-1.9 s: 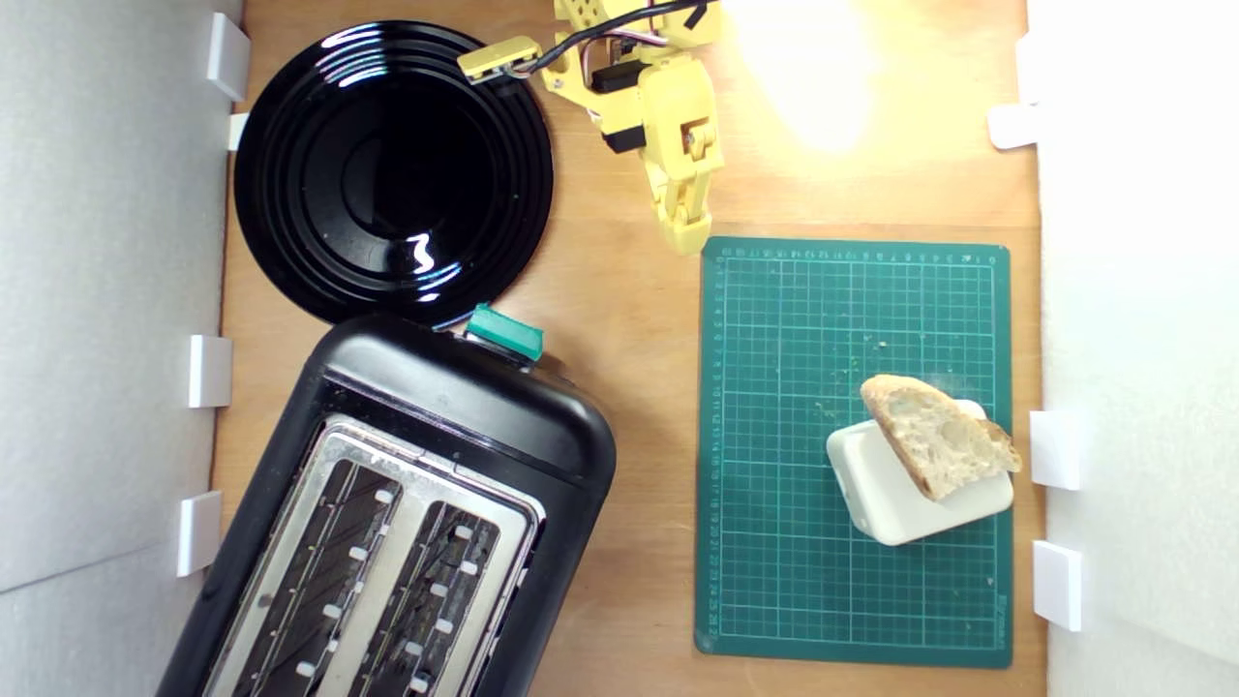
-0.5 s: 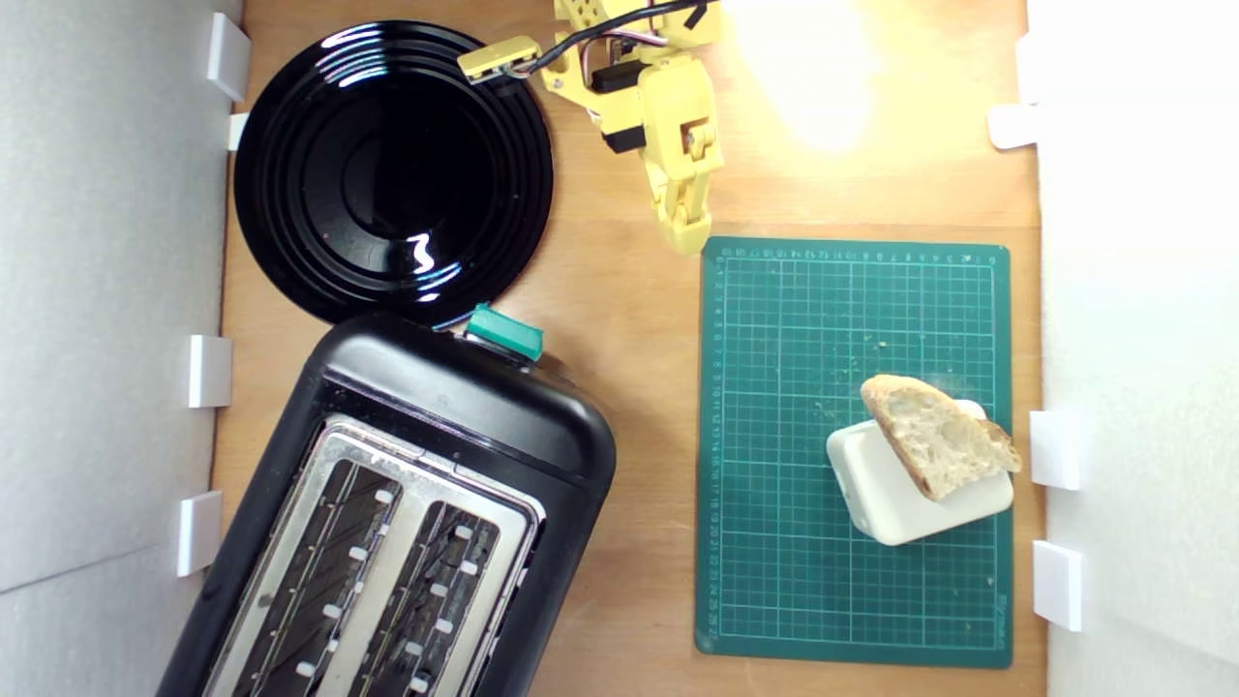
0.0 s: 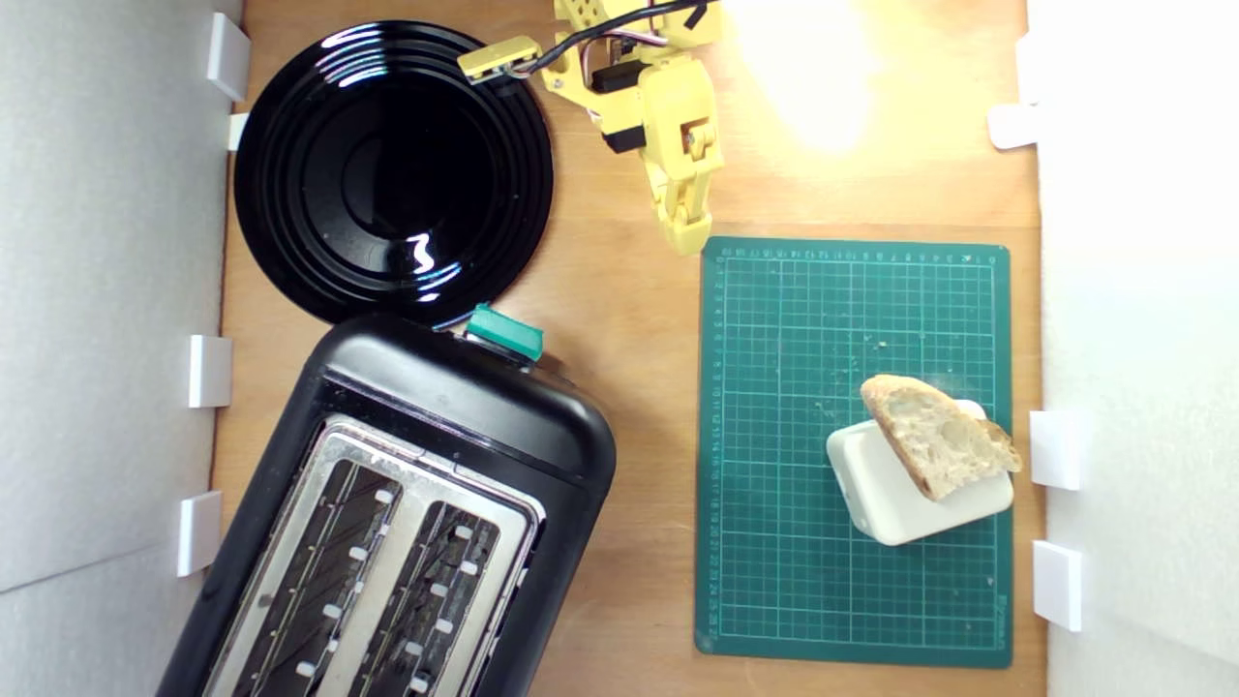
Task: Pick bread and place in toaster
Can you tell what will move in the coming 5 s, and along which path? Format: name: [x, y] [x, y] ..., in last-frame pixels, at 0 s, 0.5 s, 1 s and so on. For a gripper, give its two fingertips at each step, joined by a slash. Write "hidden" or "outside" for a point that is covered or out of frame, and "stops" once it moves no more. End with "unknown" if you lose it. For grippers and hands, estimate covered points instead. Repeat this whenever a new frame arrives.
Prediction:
yellow robot gripper: [681, 240]/[693, 248] [681, 240]/[693, 248] [685, 254]/[699, 259] [713, 272]/[727, 280] [728, 279]/[741, 288] [734, 281]/[748, 288] [754, 273]/[768, 278] [764, 273]/[777, 278] [767, 285]/[782, 290] [796, 306]/[813, 314] [807, 321]/[827, 329]

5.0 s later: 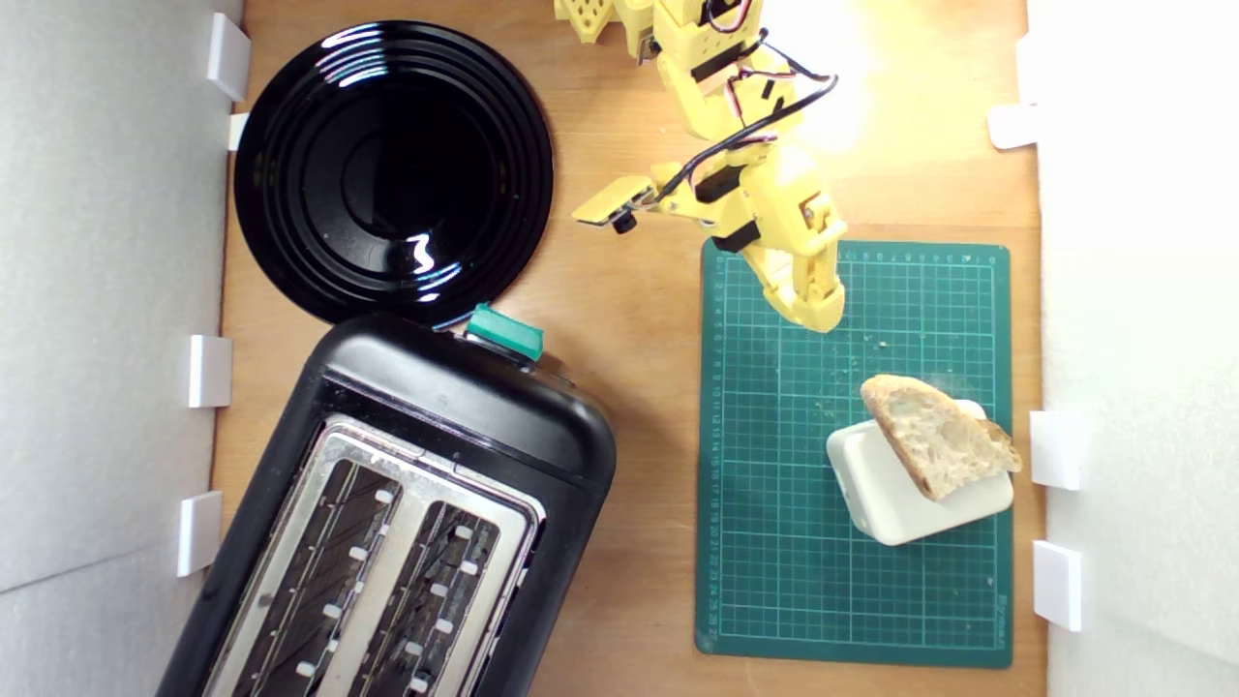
yellow robot gripper: [807, 321]/[827, 329] [798, 319]/[856, 341] [821, 344]/[882, 363] [840, 363]/[904, 382] [853, 374]/[918, 395] [867, 383]/[935, 405] [871, 391]/[939, 412] [879, 397]/[945, 416] [880, 402]/[940, 420] [887, 405]/[927, 418] [888, 405]/[927, 418]

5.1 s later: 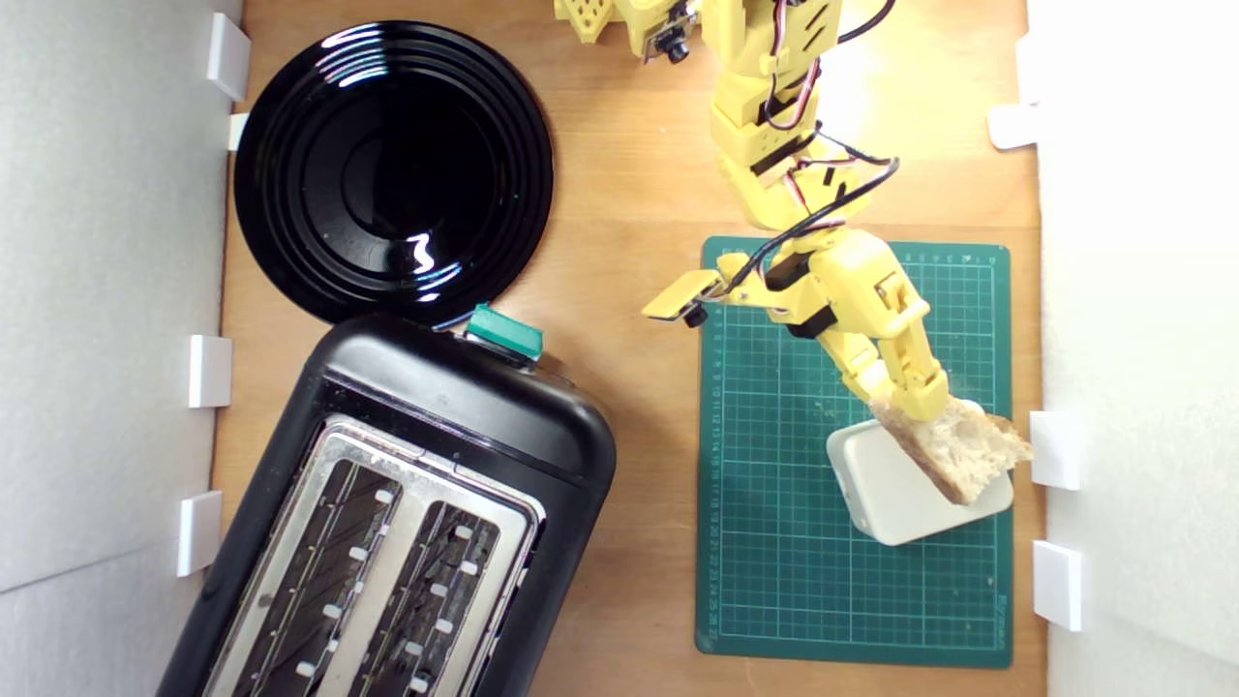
slice of bread: [951, 445] [951, 443] [960, 474] [972, 478] [936, 484] [875, 509] [769, 517] [636, 497] [513, 475] [445, 460] [378, 445]
yellow robot gripper: [889, 405]/[927, 418] [889, 405]/[927, 418] [885, 422]/[939, 441] [883, 420]/[943, 438] [841, 427]/[912, 432] [775, 446]/[862, 445] [681, 448]/[776, 450] [566, 426]/[659, 439] [454, 401]/[543, 425] [394, 381]/[483, 413] [333, 362]/[422, 401]

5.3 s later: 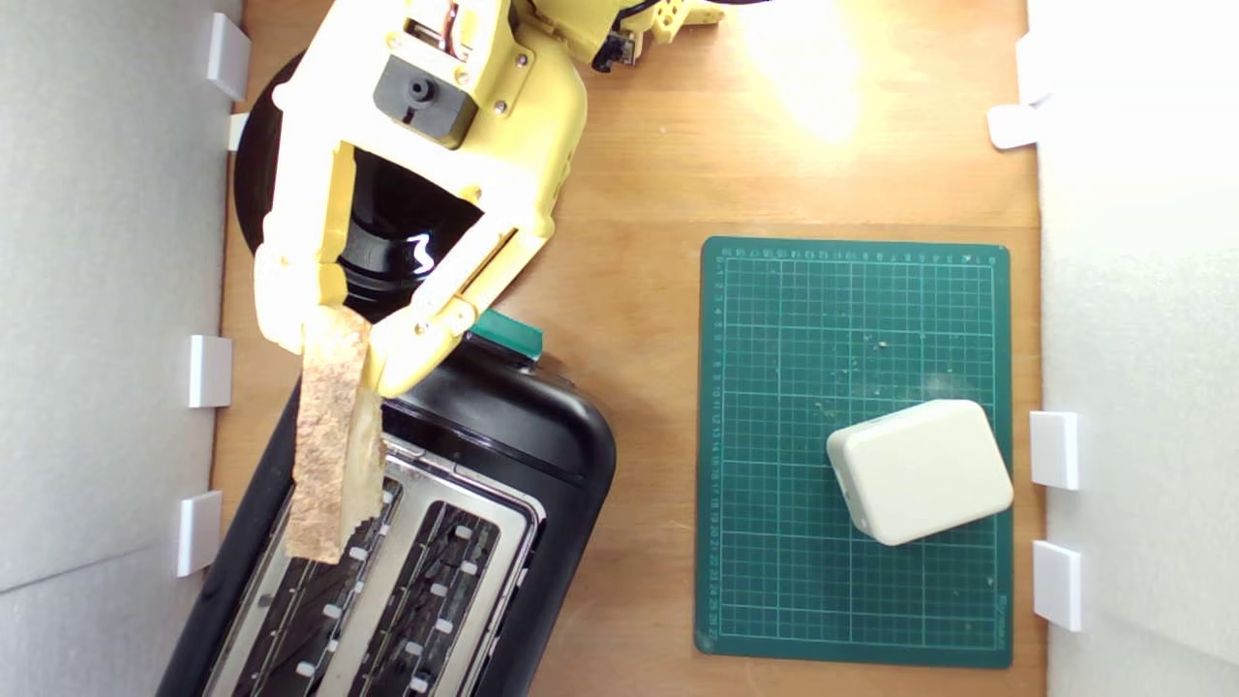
slice of bread: [337, 436] [324, 435] [314, 431] [316, 428] [327, 443] [343, 455] [344, 459] [332, 454] [322, 451] [326, 471] [334, 513]
yellow robot gripper: [296, 350]/[385, 393] [283, 357]/[370, 400] [273, 360]/[358, 402] [276, 359]/[357, 400] [286, 372]/[367, 412] [300, 384]/[381, 423] [302, 389]/[383, 428] [290, 384]/[372, 424] [281, 380]/[362, 421] [285, 403]/[363, 442] [293, 451]/[366, 487]

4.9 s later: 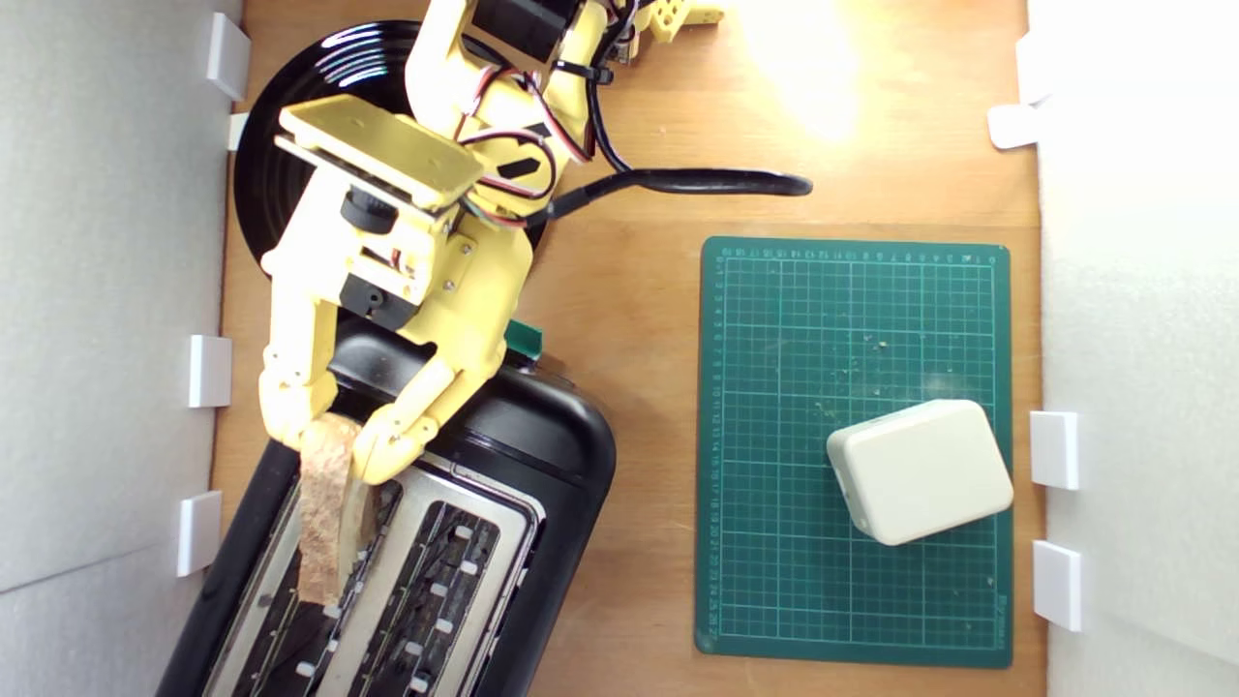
slice of bread: [333, 507] [337, 532] [340, 542] [340, 540] [350, 543] stops
yellow robot gripper: [292, 445]/[366, 482] [297, 471]/[367, 507] [290, 480]/[367, 523] [276, 470]/[367, 525] [311, 481]/[408, 533] [339, 469]/[445, 520] [337, 416]/[447, 472] [493, 370]/[576, 406] [648, 323]/[704, 340] [686, 287]/[722, 297] [695, 254]/[712, 259]

